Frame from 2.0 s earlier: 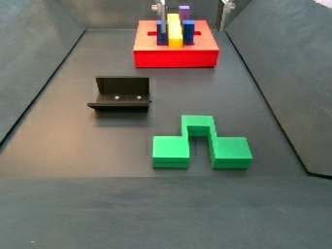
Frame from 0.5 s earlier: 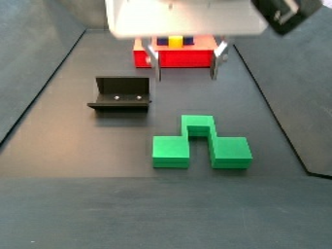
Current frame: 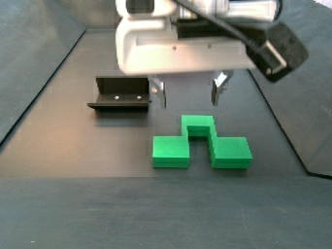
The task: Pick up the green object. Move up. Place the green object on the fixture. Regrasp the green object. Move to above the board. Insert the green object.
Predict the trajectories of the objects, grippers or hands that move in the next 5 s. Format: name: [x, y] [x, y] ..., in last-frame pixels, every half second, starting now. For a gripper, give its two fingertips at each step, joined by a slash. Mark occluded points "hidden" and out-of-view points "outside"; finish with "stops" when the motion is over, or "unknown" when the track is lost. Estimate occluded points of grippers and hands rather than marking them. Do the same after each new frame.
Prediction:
green arch-shaped block: [201, 146] [201, 146] [201, 146] [201, 146] [201, 146] [202, 146] [204, 145] [204, 145] [202, 143] [207, 133] [211, 124]
gripper: [163, 104]/[210, 102] [168, 120]/[212, 117] [175, 124]/[218, 121] [179, 130]/[220, 128] [179, 130]/[220, 129] [179, 130]/[220, 129] [189, 128]/[208, 128] [188, 127]/[207, 127] [187, 125]/[205, 125] [189, 120]/[208, 120] [193, 108]/[213, 107]

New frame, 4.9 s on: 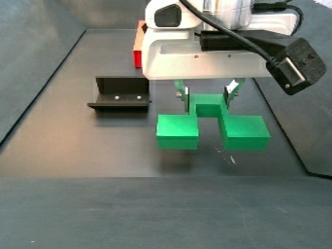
green arch-shaped block: [212, 125] [210, 118] [205, 106] [190, 90] [174, 81] [155, 80] [137, 70] [120, 57] [109, 54] [99, 61] [97, 63]
gripper: [193, 107]/[213, 107] [193, 107]/[214, 107] [186, 87]/[209, 87] [174, 66]/[197, 67] [164, 54]/[187, 57] [147, 54]/[169, 59] [127, 44]/[148, 47] [113, 33]/[133, 37] [105, 25]/[124, 29] [94, 33]/[113, 37] [91, 41]/[109, 44]

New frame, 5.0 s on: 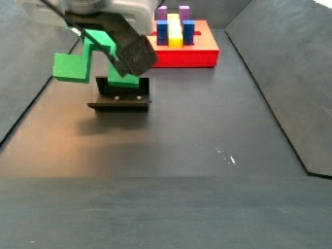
green arch-shaped block: [97, 63] [100, 67] [106, 68] [115, 75] [114, 78] [113, 81] [113, 84] [114, 85] [113, 80] [113, 78] [115, 81]
gripper: [91, 41]/[109, 44] [94, 47]/[111, 49] [99, 45]/[117, 47] [108, 52]/[125, 53] [111, 52]/[128, 55] [111, 56]/[128, 59] [109, 60]/[126, 63] [110, 62]/[127, 65] [109, 58]/[125, 60] stops

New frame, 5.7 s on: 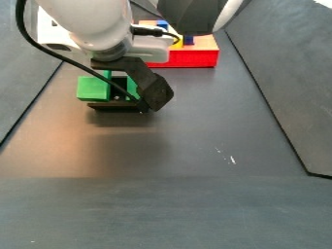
gripper: [110, 62]/[127, 63] [104, 63]/[135, 65] [94, 43]/[134, 45] [85, 23]/[127, 23] [83, 20]/[123, 15] [84, 17]/[123, 11] [90, 12]/[129, 5] [93, 12]/[131, 5] [93, 18]/[127, 11] [95, 36]/[130, 30] [95, 53]/[132, 47]

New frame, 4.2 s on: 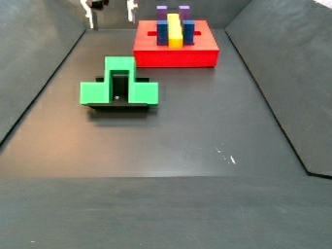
green arch-shaped block: [119, 86] [119, 86] [119, 86] [119, 86] [119, 86] [120, 84] [119, 84] [122, 82] [125, 81] [96, 36] [73, 1]
gripper: [94, 27]/[129, 21] [94, 40]/[130, 34] [96, 59]/[133, 52] [98, 60]/[135, 54] [101, 65]/[137, 60] [112, 71]/[128, 69] [111, 71]/[127, 68] [114, 70]/[130, 67] [116, 68]/[132, 65] [103, 3]/outside outside

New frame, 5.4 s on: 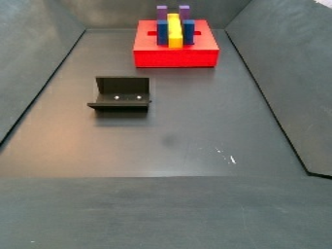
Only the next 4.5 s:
green arch-shaped block: hidden hidden hidden hidden hidden [165, 1] [171, 3] [175, 4] stops

